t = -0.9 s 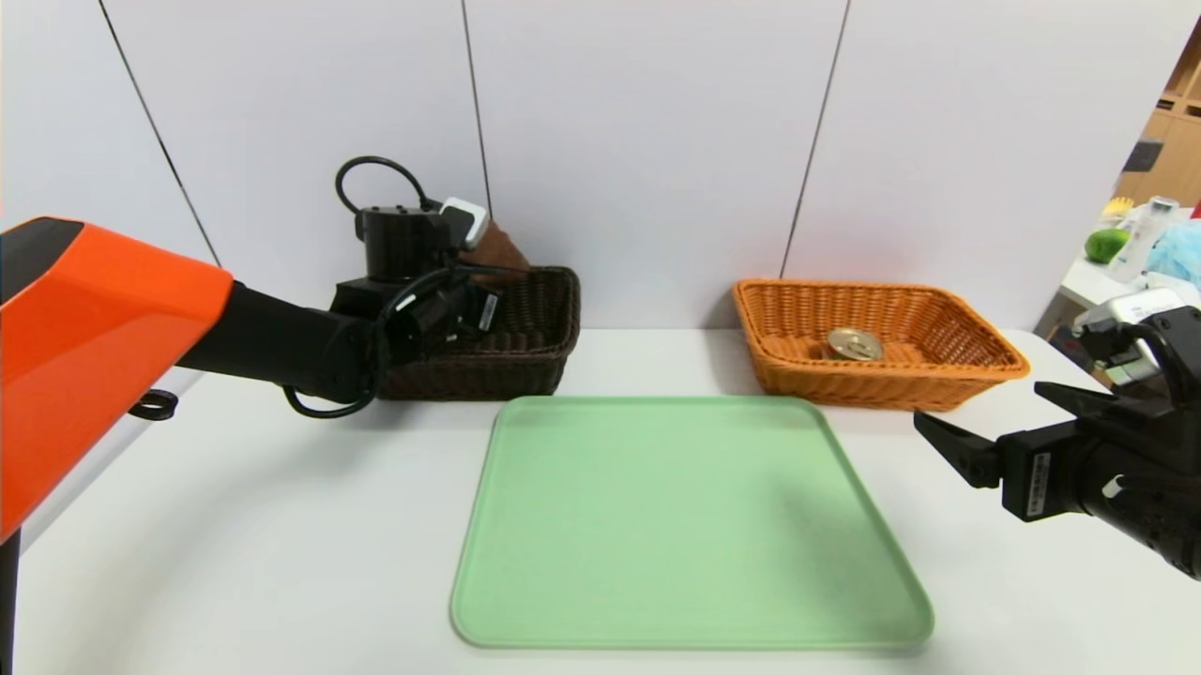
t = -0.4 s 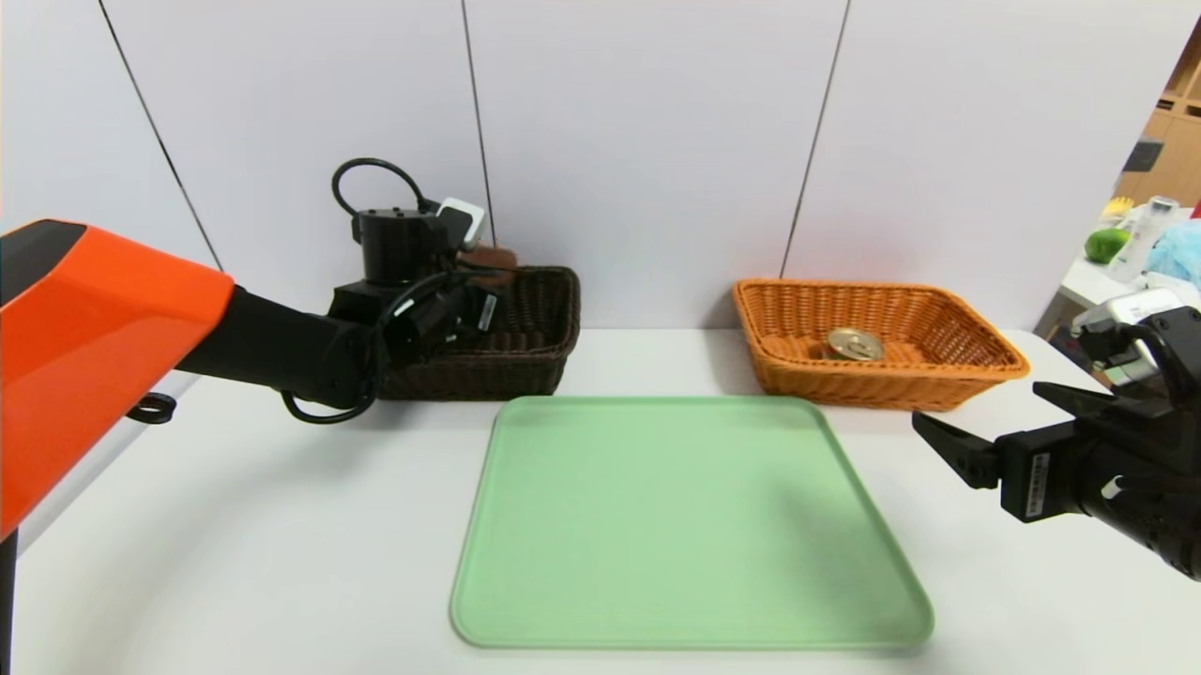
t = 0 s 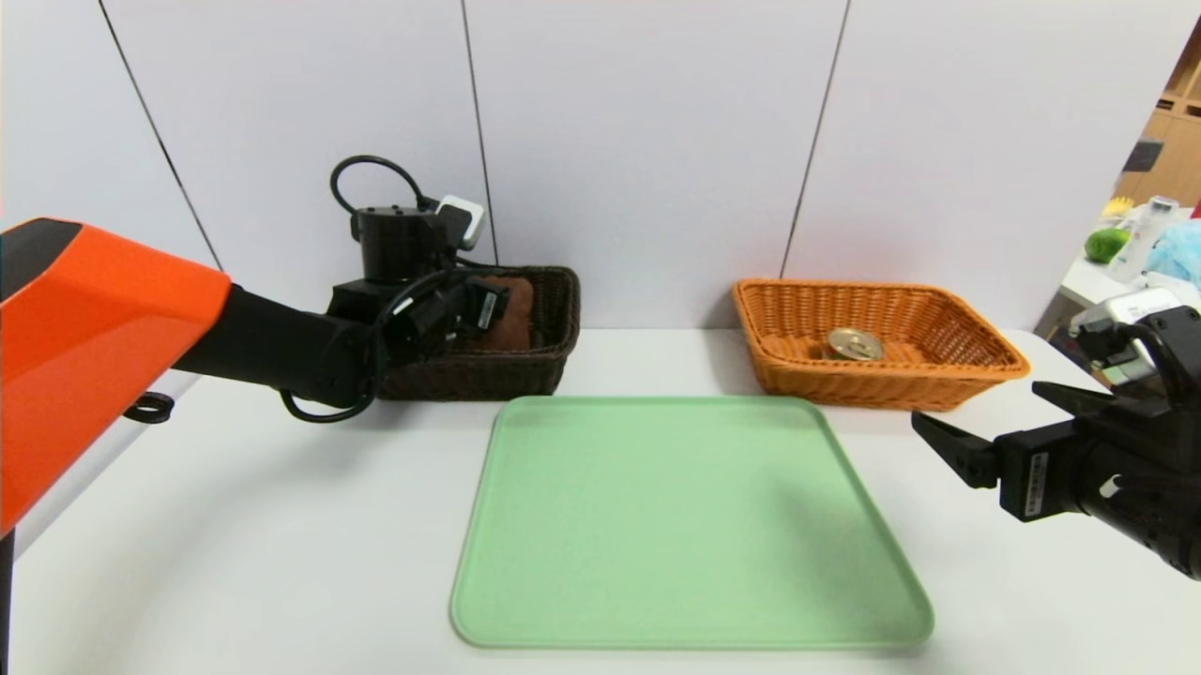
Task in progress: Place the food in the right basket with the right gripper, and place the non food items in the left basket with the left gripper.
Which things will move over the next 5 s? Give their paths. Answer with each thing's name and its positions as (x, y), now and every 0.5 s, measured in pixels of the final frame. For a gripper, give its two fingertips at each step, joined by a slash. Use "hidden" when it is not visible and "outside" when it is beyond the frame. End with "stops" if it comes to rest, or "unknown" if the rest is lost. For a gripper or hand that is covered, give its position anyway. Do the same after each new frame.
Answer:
robot's left gripper: (445, 266)/(507, 287) (402, 261)/(479, 283) (264, 270)/(370, 289) (90, 360)/(235, 369) outside/(118, 473) outside outside outside outside outside outside
robot's right gripper: (921, 411)/(1036, 384) (926, 409)/(1041, 384) (967, 391)/(1092, 374) (1057, 400)/outside (1186, 448)/outside outside outside outside outside outside outside

